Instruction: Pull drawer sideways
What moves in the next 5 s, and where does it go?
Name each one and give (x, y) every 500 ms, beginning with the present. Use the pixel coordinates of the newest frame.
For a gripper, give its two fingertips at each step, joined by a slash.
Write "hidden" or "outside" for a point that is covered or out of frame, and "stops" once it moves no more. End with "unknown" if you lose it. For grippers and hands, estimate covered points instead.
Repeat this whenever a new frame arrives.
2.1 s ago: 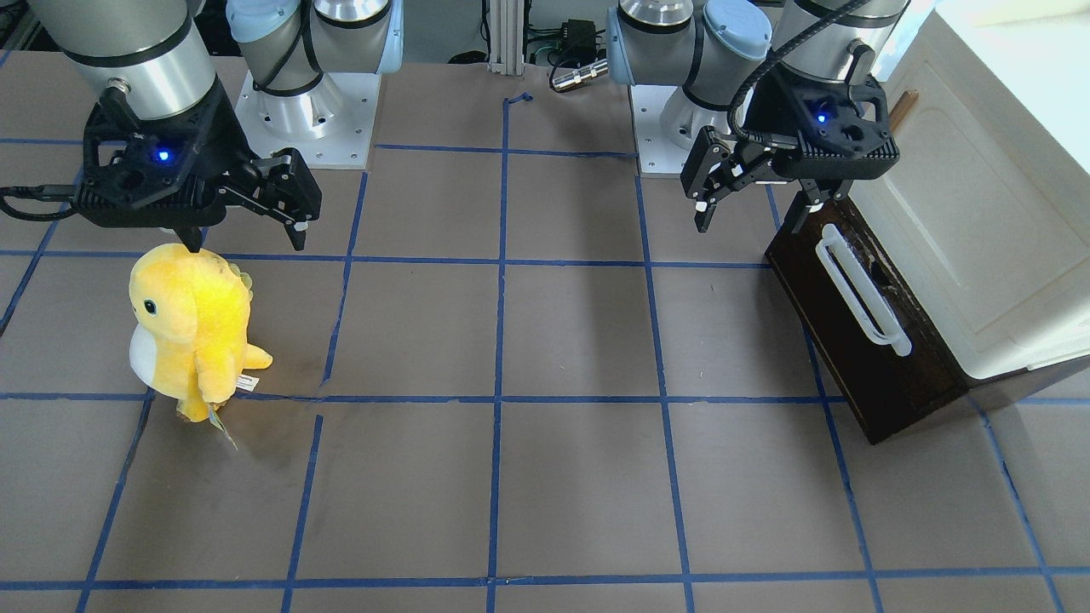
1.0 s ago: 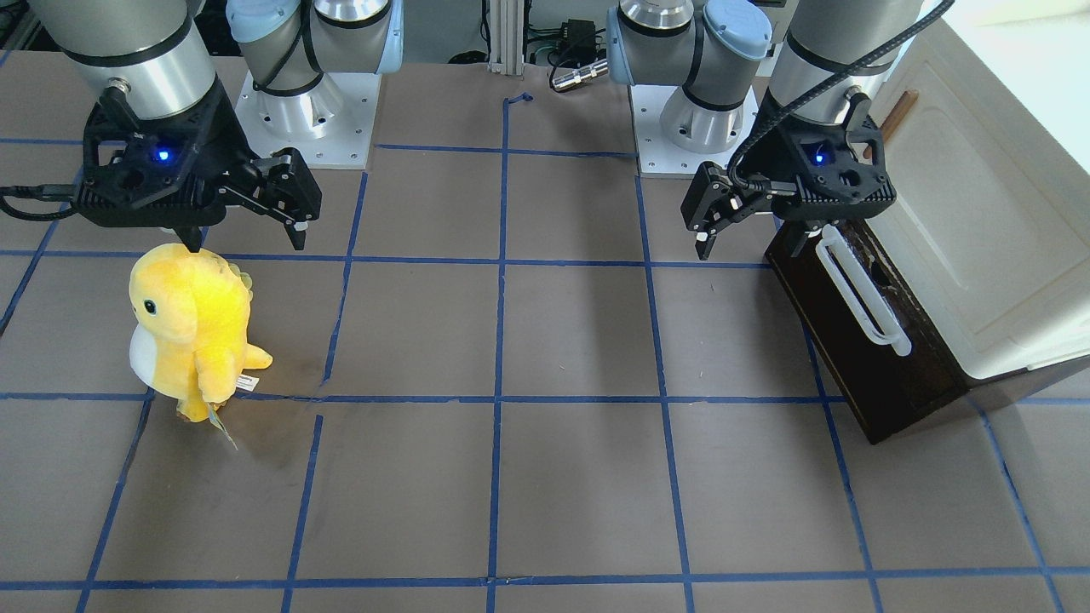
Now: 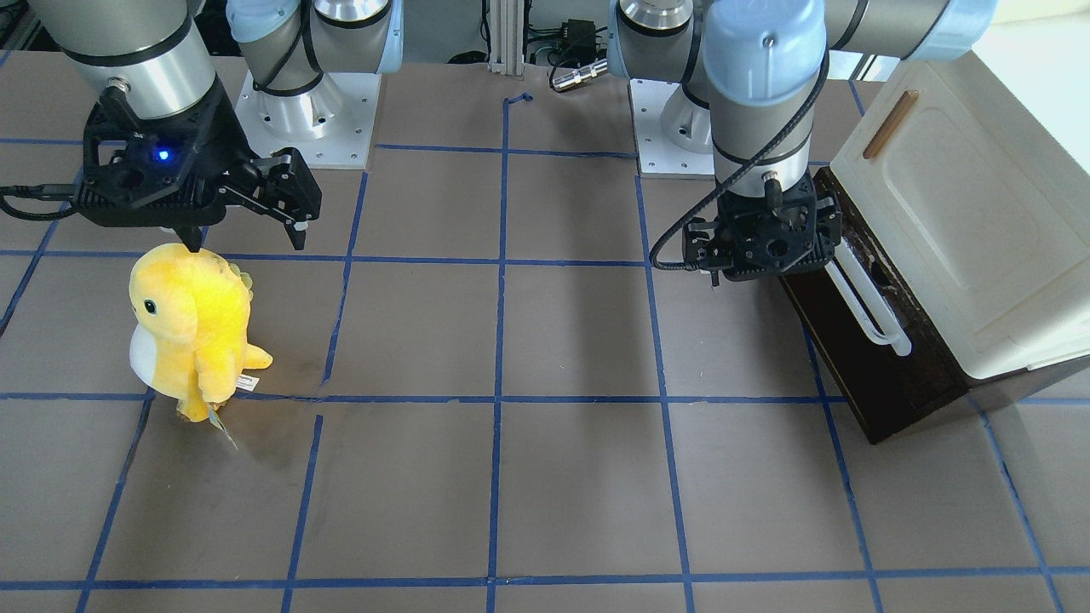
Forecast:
robot's left gripper: (797, 266)/(717, 279) (832, 281)/(758, 299) (848, 288)/(780, 306) (860, 272)/(802, 290) (864, 275)/(809, 292) (865, 278)/(813, 294) (869, 280)/(819, 295) (875, 281)/(825, 295) (874, 284)/(826, 297) (873, 285)/(832, 296) (869, 287)/(838, 294)

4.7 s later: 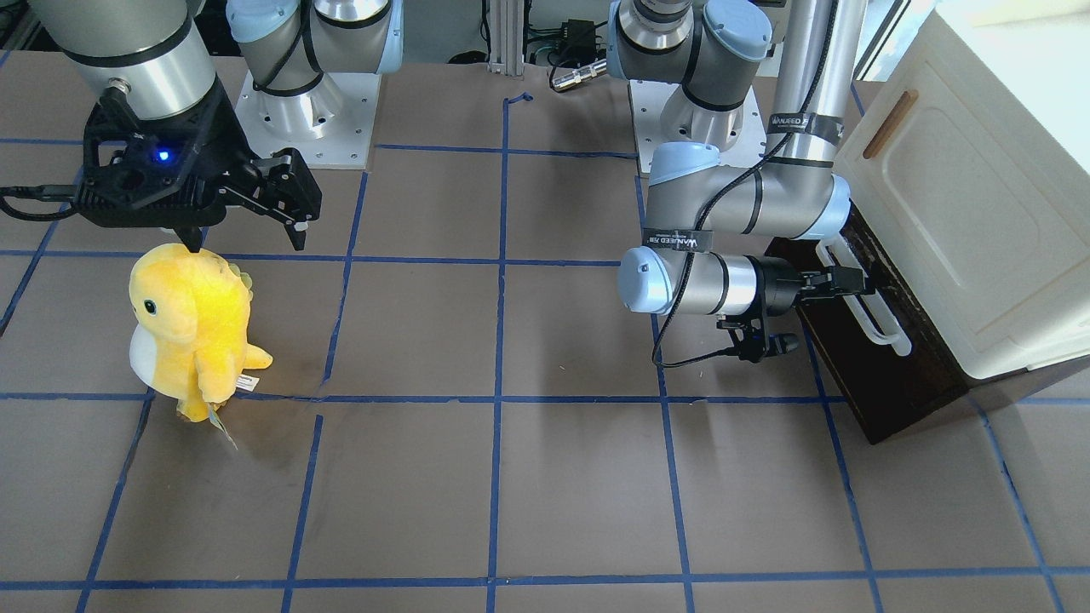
dark brown drawer with white handle: (913, 296) (913, 296) (913, 296) (913, 296) (912, 297) (910, 298) (903, 299) (889, 301) (876, 303) (864, 305) (855, 307)
robot's left gripper: (872, 286)/(834, 295) (868, 287)/(839, 294) (868, 288)/(840, 294) (864, 289)/(846, 293) (863, 290)/(848, 294) (862, 291)/(847, 294) (857, 291)/(843, 295) (844, 295)/(830, 298) (821, 302)/(807, 305) (803, 303)/(789, 306) (796, 303)/(782, 306)

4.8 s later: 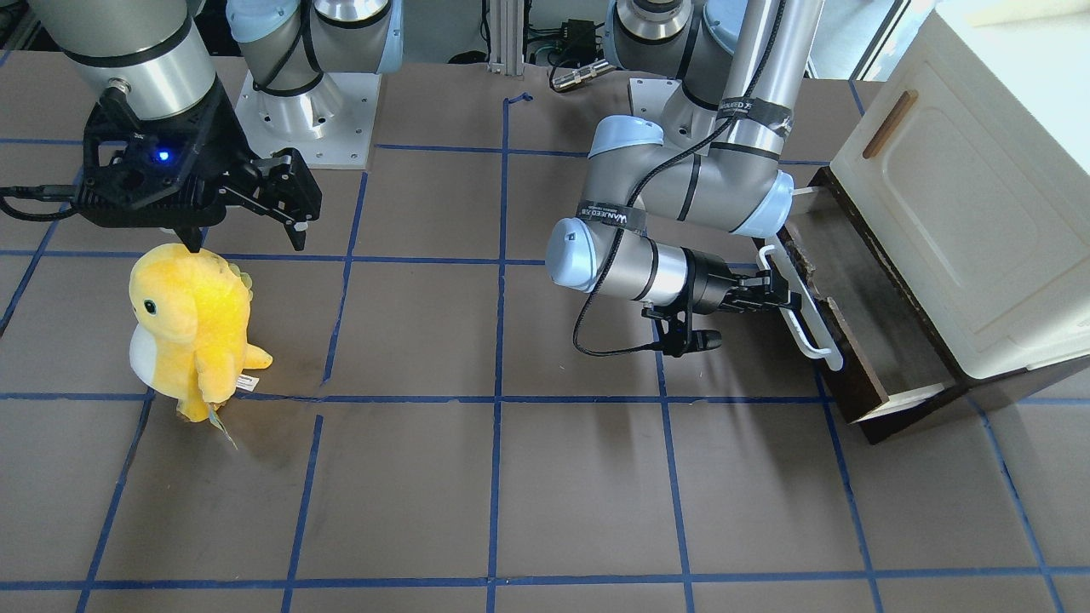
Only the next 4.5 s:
robot's left gripper: (798, 303)/(785, 306) (790, 304)/(776, 307) (794, 302)/(770, 308) (798, 303)/(754, 311) (749, 319)/(690, 319) (700, 274)/(628, 269) (746, 221)/(662, 216) (777, 215)/(695, 214) (797, 214)/(713, 213) (798, 216)/(715, 216)

